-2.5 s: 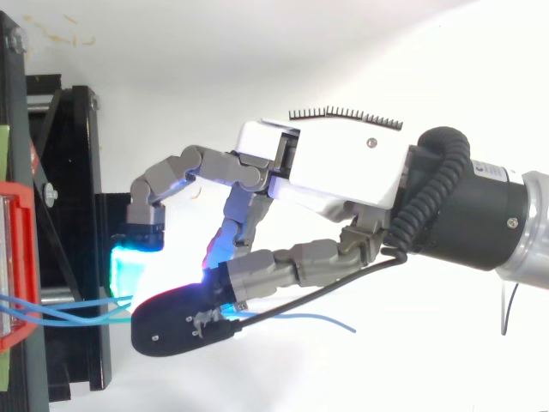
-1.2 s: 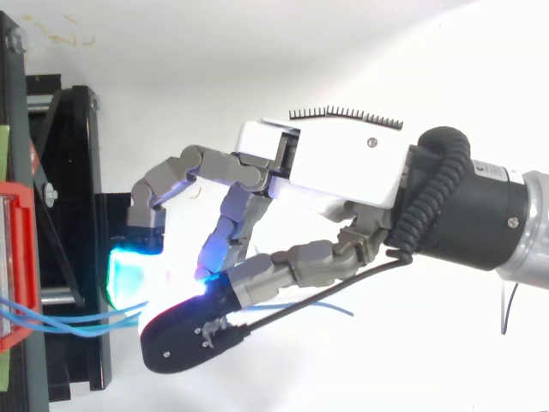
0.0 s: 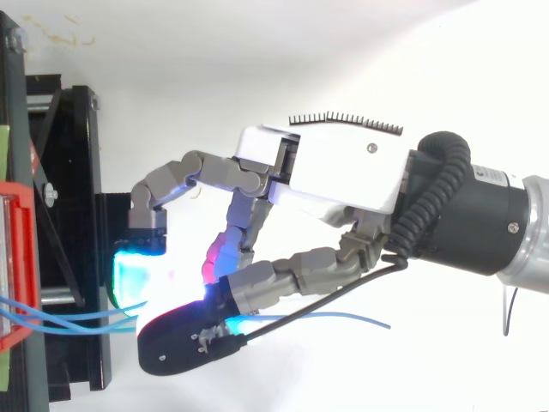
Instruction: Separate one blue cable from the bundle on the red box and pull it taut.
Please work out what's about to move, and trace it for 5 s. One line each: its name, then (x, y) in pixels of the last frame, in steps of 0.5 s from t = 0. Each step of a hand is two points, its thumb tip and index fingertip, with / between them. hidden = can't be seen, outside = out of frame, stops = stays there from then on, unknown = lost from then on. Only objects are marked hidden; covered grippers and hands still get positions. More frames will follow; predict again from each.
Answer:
blue cable: (160, 300) (160, 299) (160, 301) (163, 298) (169, 281) (170, 282) (170, 282) (170, 279) (170, 277) (174, 273) (176, 266)
blue cable: (154, 313) (154, 312) (154, 315) (156, 313) (162, 296) stops
blue cable: (193, 324) (193, 323) (192, 326) (190, 322) (183, 299) (183, 299) (185, 302) (187, 303) (188, 303) stops
robot hand: (141, 330)/(130, 308) (139, 327)/(131, 307) (139, 328)/(132, 310) (149, 325)/(141, 307) (187, 304)/(181, 284) (195, 305)/(189, 284) (193, 302)/(189, 284) (192, 298)/(190, 283) (190, 295)/(190, 283) (188, 291)/(190, 281) (185, 285)/(190, 279)

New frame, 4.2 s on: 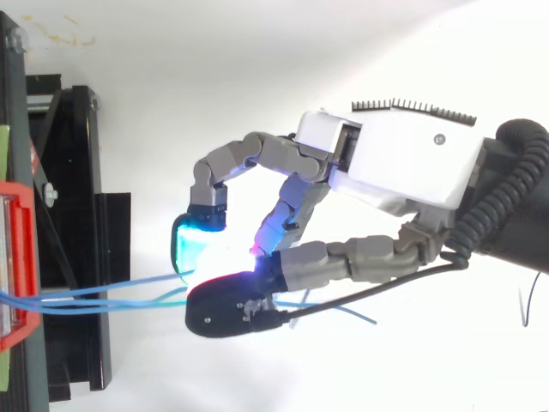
blue cable: (170, 276) (176, 270) (172, 261) (168, 260) (166, 259) (154, 242) (138, 251) (142, 268) (146, 275) (149, 281) (151, 286)
blue cable: (163, 297) (163, 297) (163, 296) (163, 296) (161, 292) (153, 277) (146, 285) (147, 301) (149, 309) stops
blue cable: (189, 303) (191, 304) (192, 305) (196, 305) (191, 302) (152, 295) (99, 321) (96, 325) (94, 329) (94, 323) (94, 317)
robot hand: (190, 294)/(190, 282) (187, 289)/(190, 281) (184, 280)/(190, 277) (186, 281)/(191, 276) (190, 280)/(194, 270) (189, 254)/(194, 240) (170, 259)/(175, 238) (174, 285)/(173, 267) (172, 288)/(173, 277) (169, 283)/(174, 277) (170, 284)/(175, 278)

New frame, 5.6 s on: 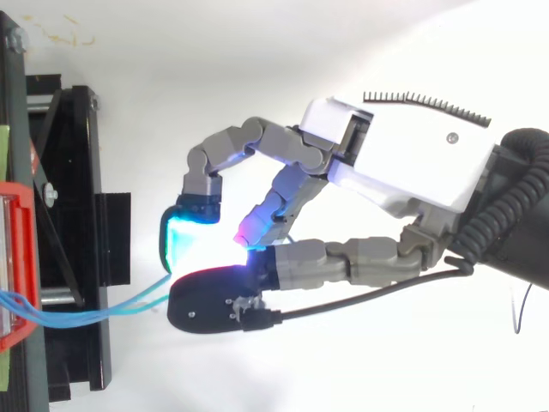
blue cable: (153, 288) (154, 289) (155, 290) (158, 289) (164, 286) (167, 283) (172, 281) stops
blue cable: (149, 306) (143, 295) (137, 285) (129, 271) (118, 255) stops
robot's hand: (245, 293) (246, 286) (226, 272) (216, 264) (218, 266) (222, 270) (226, 275) (230, 278) stops

